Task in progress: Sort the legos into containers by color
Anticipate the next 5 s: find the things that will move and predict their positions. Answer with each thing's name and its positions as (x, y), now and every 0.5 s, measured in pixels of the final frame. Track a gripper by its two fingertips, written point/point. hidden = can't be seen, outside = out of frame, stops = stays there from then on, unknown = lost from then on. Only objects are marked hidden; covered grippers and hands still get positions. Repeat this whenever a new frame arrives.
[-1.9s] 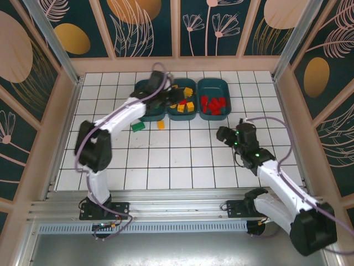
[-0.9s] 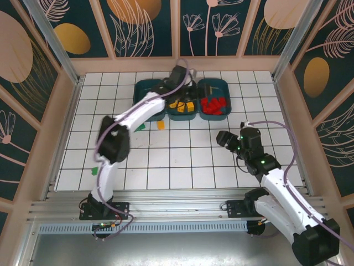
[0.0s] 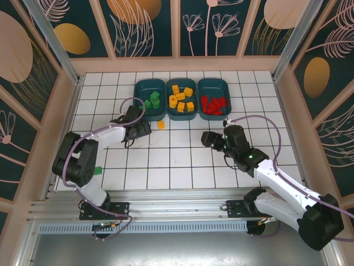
yellow lego brick: (161, 125) (161, 125) (161, 125) (161, 125) hidden hidden hidden hidden (185, 111) hidden hidden
robot's left gripper: (128, 135)/(145, 129) (132, 129)/(145, 125) (133, 126)/(143, 123) (142, 99)/(153, 96) (130, 94)/(148, 87) (103, 134)/(119, 122) (104, 137)/(118, 123) (103, 136)/(115, 121) (104, 141)/(117, 125) (106, 146)/(113, 128) (108, 162)/(107, 144)
robot's right gripper: (205, 135)/(220, 138) (202, 136)/(218, 139) (198, 137)/(214, 140) (172, 135)/(188, 134) (156, 131)/(171, 129) (154, 129)/(165, 127) (162, 130)/(165, 129) (170, 108)/(173, 108) (181, 100)/(189, 101) (180, 100)/(188, 101) (183, 111)/(193, 111)

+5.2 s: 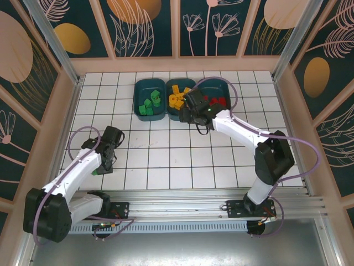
small green lego brick: (97, 171) hidden hidden hidden hidden hidden (163, 99) (161, 102) stops
robot's left gripper: (103, 168)/(102, 150) (95, 180)/(92, 164) (98, 177)/(96, 167) (97, 173)/(97, 168) (107, 139)/(108, 133) (139, 101)/(142, 97) (142, 88)/(156, 77) (123, 96)/(141, 92) (102, 110)/(124, 109) (92, 124)/(113, 119) (93, 125)/(113, 121)
robot's right gripper: (183, 115)/(193, 115) (178, 121)/(188, 120) (178, 123)/(188, 122) (180, 127)/(190, 126) (189, 121)/(199, 121) (203, 116)/(212, 117) (207, 113)/(219, 116) (197, 111)/(217, 111) (211, 98)/(234, 98) (242, 112)/(263, 115) (240, 124)/(258, 127)

